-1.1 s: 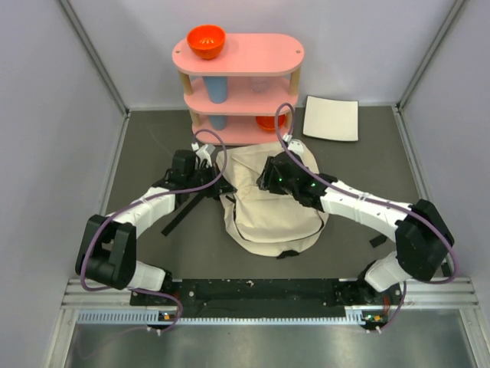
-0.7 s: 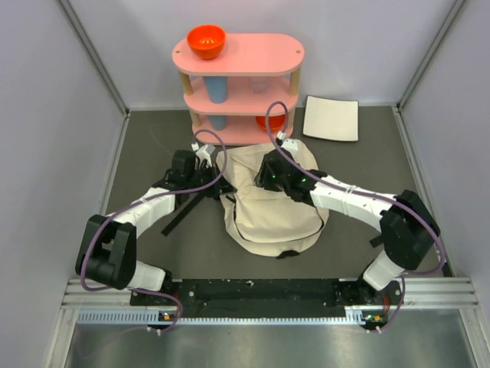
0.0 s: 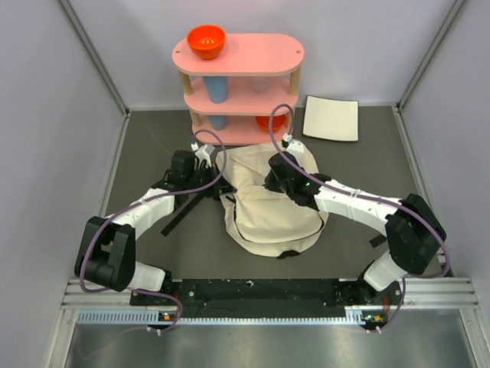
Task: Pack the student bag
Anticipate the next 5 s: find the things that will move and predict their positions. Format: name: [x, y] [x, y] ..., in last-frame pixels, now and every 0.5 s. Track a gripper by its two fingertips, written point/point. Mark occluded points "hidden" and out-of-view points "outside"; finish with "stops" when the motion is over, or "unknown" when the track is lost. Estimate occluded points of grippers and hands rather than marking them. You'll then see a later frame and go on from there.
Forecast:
robot's left gripper: [235, 190]/[235, 190] [235, 190]/[235, 190] [235, 190]/[235, 190] [233, 192]/[233, 192] [216, 182]/[232, 182] [266, 184]/[279, 195] [276, 186]/[284, 193] [277, 192]/[279, 194] stops
robot's right gripper: [267, 179]/[268, 179] [292, 178]/[292, 178] [298, 177]/[298, 177] [313, 179]/[313, 180] [312, 183]/[312, 183] [306, 182]/[307, 182] [304, 180]/[304, 180] [298, 179]/[303, 181] [296, 179]/[303, 182] [292, 178]/[297, 179] [295, 180]/[295, 180]

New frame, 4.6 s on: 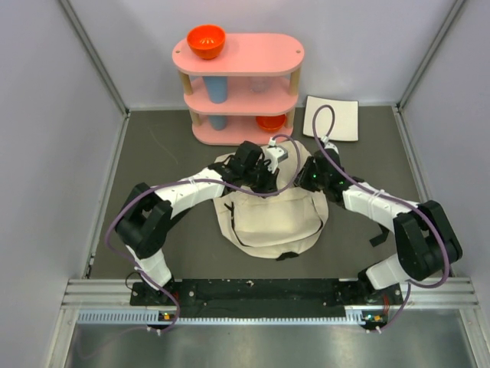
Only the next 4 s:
cream canvas backpack: [270, 199] [268, 202] [266, 204] [265, 204] [262, 206] stops
robot's left gripper: [277, 194]/[277, 194] [276, 193]/[276, 193] [266, 198]/[266, 198] [260, 196]/[262, 198] [228, 178]/[252, 186] [204, 195]/[226, 192] [225, 191]/[243, 187] [195, 174]/[218, 170] [179, 187]/[203, 180]
robot's right gripper: [294, 180]/[296, 181] [298, 178]/[299, 178] [304, 189]/[304, 189] [311, 183]/[323, 191] [302, 185]/[321, 196] [285, 193]/[304, 203] [281, 191]/[301, 201] [322, 168]/[347, 179] [348, 173]/[373, 184]

